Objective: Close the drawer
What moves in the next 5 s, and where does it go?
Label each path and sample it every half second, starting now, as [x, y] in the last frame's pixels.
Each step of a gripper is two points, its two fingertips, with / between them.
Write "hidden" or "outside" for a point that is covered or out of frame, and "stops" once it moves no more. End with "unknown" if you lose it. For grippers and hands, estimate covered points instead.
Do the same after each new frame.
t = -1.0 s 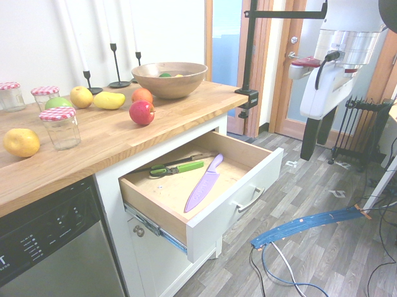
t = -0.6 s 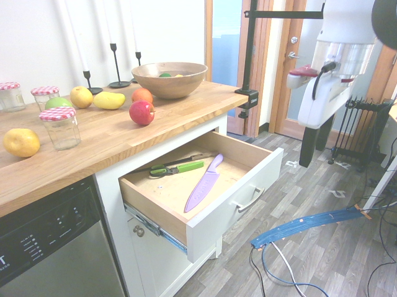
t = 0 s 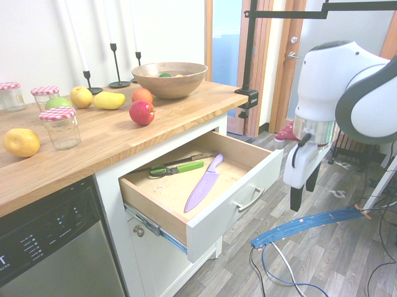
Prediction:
white wooden drawer: [202, 188] [202, 188] [202, 188] [202, 188] [202, 188] [202, 188] [190, 182] [181, 175] [175, 171] [171, 169] [171, 168]
robot gripper: [295, 210]/[310, 191] [288, 228]/[304, 209] [285, 230]/[300, 213] [284, 225]/[293, 216] [286, 223]/[289, 220] [261, 212]/[264, 210] [238, 204]/[241, 202] [218, 194]/[220, 192] [203, 182]/[206, 180] [193, 176]/[195, 174] [192, 176]/[194, 174]

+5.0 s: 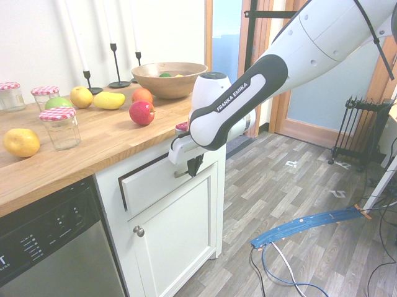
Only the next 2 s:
robot gripper: [192, 176]/[194, 174] [186, 169]/[189, 167] [208, 184]/[210, 183] [253, 177]/[256, 176] [285, 166]/[292, 161]

